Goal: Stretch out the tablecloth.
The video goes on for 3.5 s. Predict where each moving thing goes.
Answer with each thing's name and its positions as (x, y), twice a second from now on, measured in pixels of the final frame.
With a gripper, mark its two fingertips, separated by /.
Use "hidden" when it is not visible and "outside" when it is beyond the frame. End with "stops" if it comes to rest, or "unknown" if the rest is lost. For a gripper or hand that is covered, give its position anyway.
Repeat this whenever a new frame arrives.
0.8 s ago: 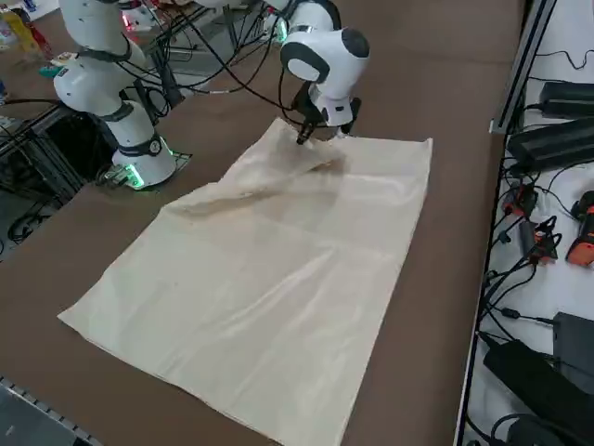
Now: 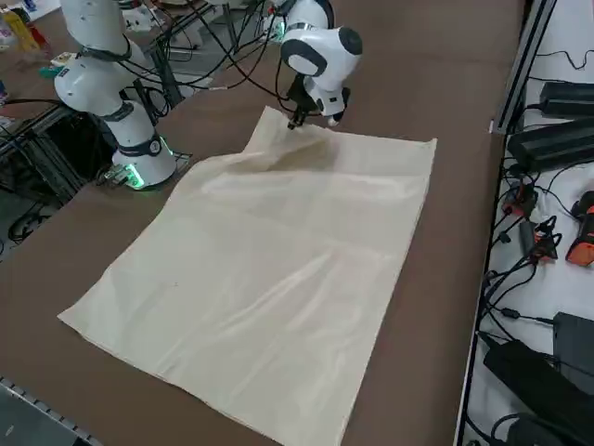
gripper: (291, 125)/(291, 124) (286, 119)/(286, 119) (280, 112)/(281, 110) (277, 113)/(285, 99) (288, 111)/(298, 92) (326, 115)/(337, 94) (358, 108)/(373, 85) (338, 69)/(357, 50)

